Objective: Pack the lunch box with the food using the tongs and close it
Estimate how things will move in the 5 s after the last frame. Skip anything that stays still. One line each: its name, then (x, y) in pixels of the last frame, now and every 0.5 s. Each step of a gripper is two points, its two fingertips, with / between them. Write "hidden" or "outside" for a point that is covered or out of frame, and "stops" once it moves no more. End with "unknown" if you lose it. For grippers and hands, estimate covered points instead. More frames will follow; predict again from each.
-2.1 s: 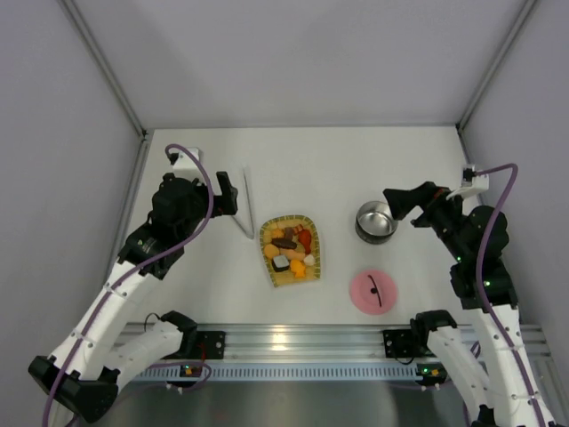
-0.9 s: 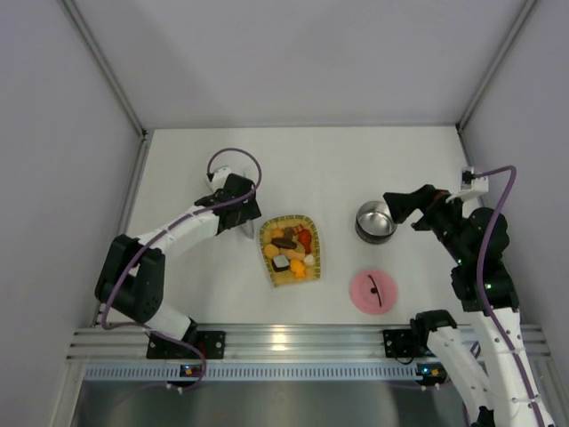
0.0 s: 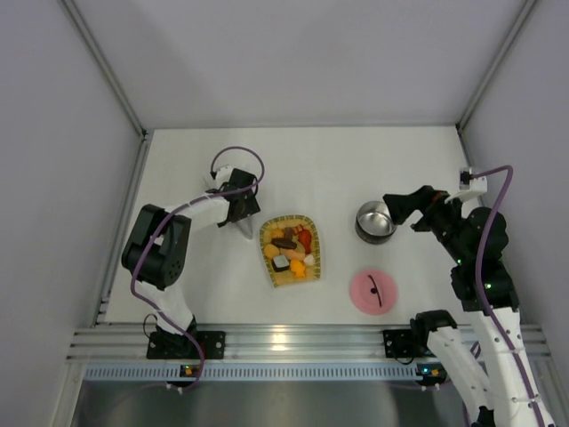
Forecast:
metal tongs: (237, 204) (236, 206) (234, 206) (235, 201) (244, 213) (271, 236) (283, 252) (285, 254) (286, 256) (289, 252) (301, 238)
red toy drumstick: (305, 239) (305, 239) (305, 239) (305, 239) (305, 239) (305, 239) (305, 239) (305, 239) (305, 239) (308, 235) (325, 221)
robot's left gripper: (225, 220)/(249, 211) (230, 219)/(245, 213) (228, 218)/(242, 213) (225, 216)/(239, 212) (232, 224)/(247, 222) (257, 244)/(272, 246) (268, 260)/(282, 263) (271, 262)/(285, 264) (273, 266)/(287, 269) (276, 264)/(287, 266) (291, 245)/(302, 247)

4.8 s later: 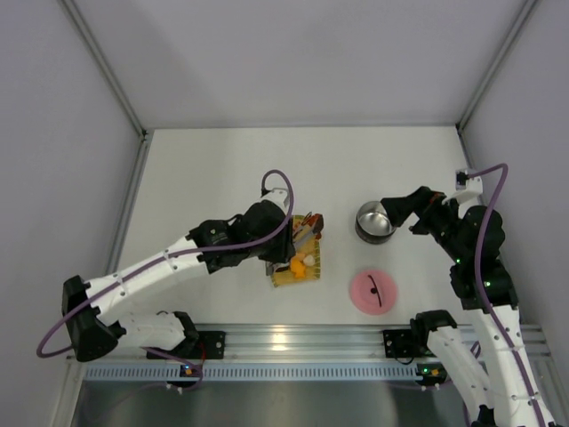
metal tongs: (293, 242) (318, 232) (342, 223) (353, 219) (326, 215) (284, 243) (284, 246) (286, 247) (289, 245) (295, 231) (339, 227)
red toy drumstick: (317, 225) (340, 217) (363, 211) (368, 222) stops
small red and white meat piece: (298, 229) hidden hidden hidden hidden (298, 229) (298, 229) hidden hidden (310, 208) (355, 213)
robot's left gripper: (283, 250)/(294, 252) (323, 233)/(334, 236) (340, 227)/(350, 230) (339, 224)/(354, 230) (312, 220)/(329, 225) (270, 249)/(287, 252) (271, 251)/(288, 254) (277, 253)/(292, 257) (279, 254)/(289, 256) (289, 238)/(298, 240) (342, 228)/(351, 231)
robot's right gripper: (384, 199)/(410, 202) (387, 196)/(414, 200) (393, 198)/(423, 202) (394, 198)/(424, 202) (394, 198)/(424, 202) (392, 198)/(421, 202) (391, 198)/(420, 202) (391, 198)/(420, 202) (391, 200)/(419, 204) (390, 201)/(419, 205) (394, 199)/(423, 203)

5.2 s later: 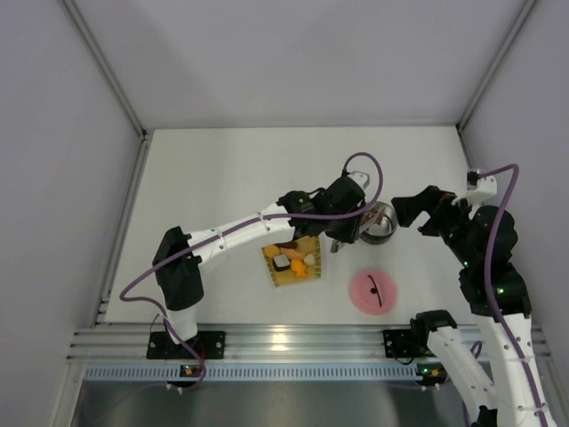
metal tongs: (357, 225) (344, 221) (303, 231) (274, 260) (278, 268) (284, 271) (286, 270) (288, 268) (305, 252) (348, 226) (365, 222)
white toy dumpling: (309, 260) (309, 260) (309, 260) (309, 260) (309, 260) (309, 259) (309, 258) (310, 253) (329, 235) (372, 211) (384, 211)
robot's left gripper: (347, 233)/(356, 236) (343, 228)/(359, 234) (286, 239)/(304, 243) (259, 266)/(275, 269) (264, 278)/(279, 283) (269, 278)/(284, 284) (272, 276)/(285, 282) (274, 277)/(284, 281) (285, 259)/(294, 263) (342, 231)/(351, 235) (355, 229)/(366, 234)

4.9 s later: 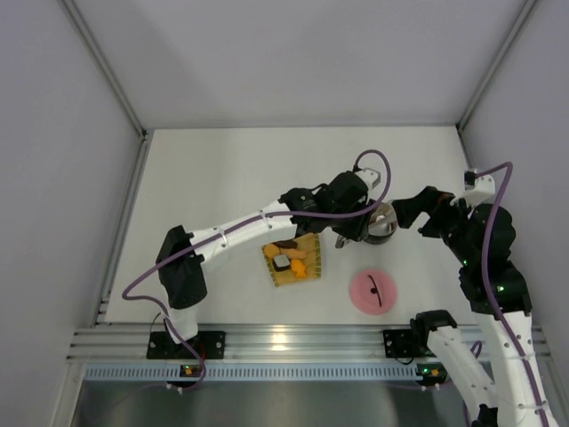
metal tongs: (365, 222) (364, 221) (318, 239) (267, 261) (256, 271) (258, 275) (259, 277) (263, 267) (299, 245) (354, 225) (365, 222)
black and white sushi roll: (281, 263) (281, 263) (281, 263) (281, 263) (281, 263) (281, 262) (281, 261) (284, 251) (321, 230) (375, 212) (383, 214)
robot's left gripper: (355, 228)/(366, 234) (353, 226)/(364, 231) (291, 239)/(305, 245) (246, 267)/(261, 273) (239, 282)/(254, 288) (243, 282)/(258, 289) (247, 280)/(261, 287) (250, 272)/(263, 278) (276, 253)/(288, 259) (344, 227)/(356, 232) (351, 228)/(364, 234)

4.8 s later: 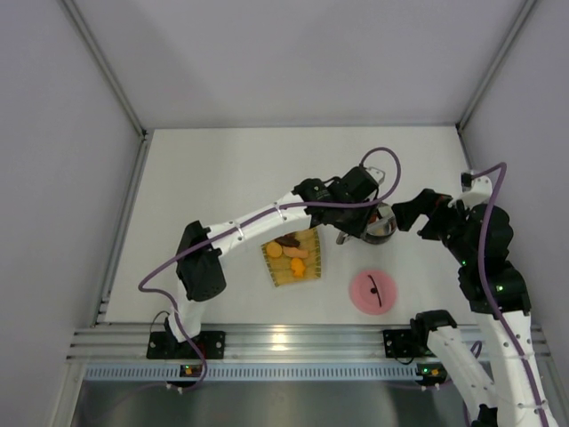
metal tongs: (365, 222) (367, 222) (332, 224) (289, 245) (275, 268) (273, 276) (275, 276) (285, 269) (313, 251) (343, 232) (356, 223)
orange fish-shaped toy food: (299, 268) (299, 268) (299, 268) (299, 268) (297, 266) (297, 266) (297, 265) (306, 257) (335, 238) (365, 218) (374, 210)
robot's left gripper: (352, 227)/(363, 233) (350, 225)/(367, 234) (331, 218)/(348, 226) (267, 258)/(285, 265) (256, 277)/(272, 283) (257, 282)/(273, 288) (262, 282)/(275, 287) (263, 279)/(275, 283) (285, 259)/(296, 263) (334, 236)/(345, 241) (343, 226)/(354, 231)

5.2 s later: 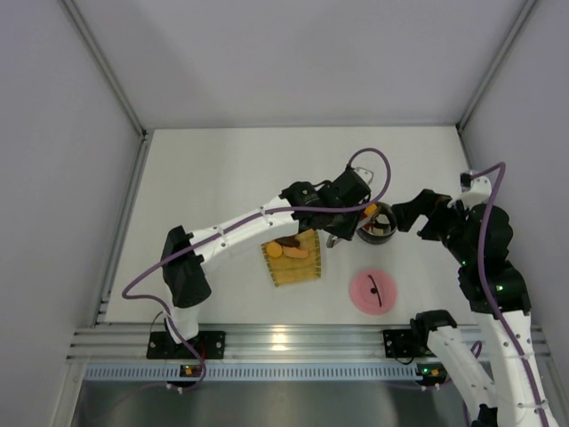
metal tongs: (354, 223) (352, 226) (339, 224) (303, 233) (277, 258) (277, 263) (277, 263) (275, 258) (276, 252) (278, 246) (286, 243)
robot's left gripper: (340, 228)/(351, 233) (337, 230)/(351, 237) (334, 228)/(349, 235) (278, 243)/(295, 249) (261, 265)/(278, 270) (262, 271)/(279, 276) (262, 269)/(279, 274) (261, 266)/(279, 270) (260, 258)/(278, 262) (261, 252)/(279, 256) (270, 249)/(286, 253)

